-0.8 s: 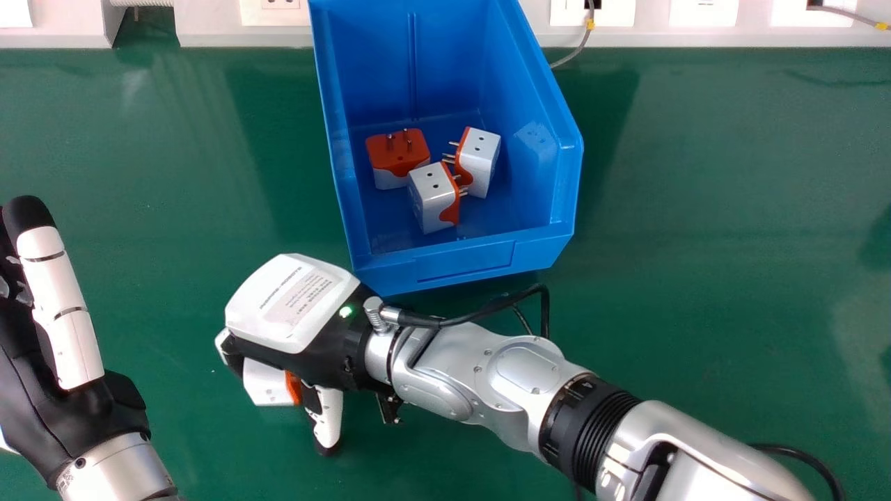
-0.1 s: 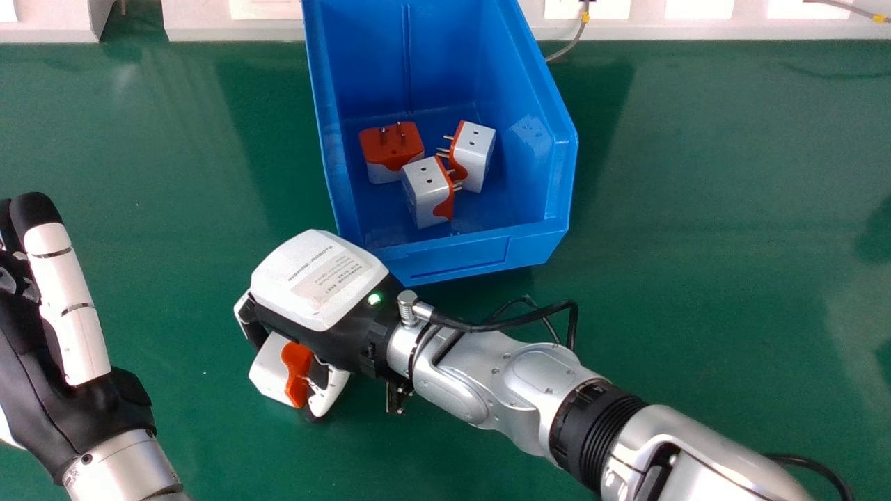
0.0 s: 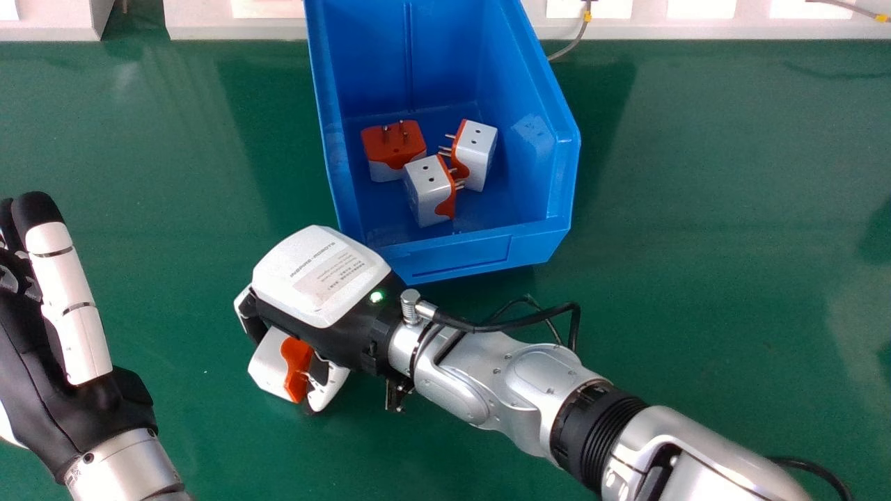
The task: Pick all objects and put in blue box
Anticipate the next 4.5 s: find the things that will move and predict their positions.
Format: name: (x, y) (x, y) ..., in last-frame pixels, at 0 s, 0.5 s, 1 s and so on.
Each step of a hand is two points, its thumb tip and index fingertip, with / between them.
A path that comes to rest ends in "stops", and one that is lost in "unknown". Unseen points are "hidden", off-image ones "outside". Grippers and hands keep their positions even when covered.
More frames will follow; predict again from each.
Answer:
white and orange plug adapter: (283, 366) (277, 349) (340, 208) (411, 114) (457, 131) (471, 163) (476, 177) stops
white and orange plug adapter: (430, 192) (430, 192) (430, 192) (430, 192) (428, 189) (423, 184) (416, 183) stops
white and orange plug adapter: (473, 157) (473, 157) (473, 157) (473, 157) hidden hidden (473, 138) stops
left robot hand: (33, 200)/(7, 206) (38, 198)/(10, 206) (45, 193)/(18, 200) (48, 191)/(22, 196) (47, 191)/(22, 196) (54, 198)/(30, 201) (67, 212)/(44, 212) (95, 215)/(75, 214) (145, 215)/(126, 211) (228, 231)/(200, 220)
right robot hand: (312, 408)/(256, 340) (294, 409)/(245, 324) (336, 274)/(315, 173) (393, 176)/(396, 73) (429, 178)/(425, 57) (452, 196)/(478, 51) (501, 191)/(637, 52) (574, 210)/(703, 105) (649, 240)/(711, 174) (660, 246)/(727, 173)

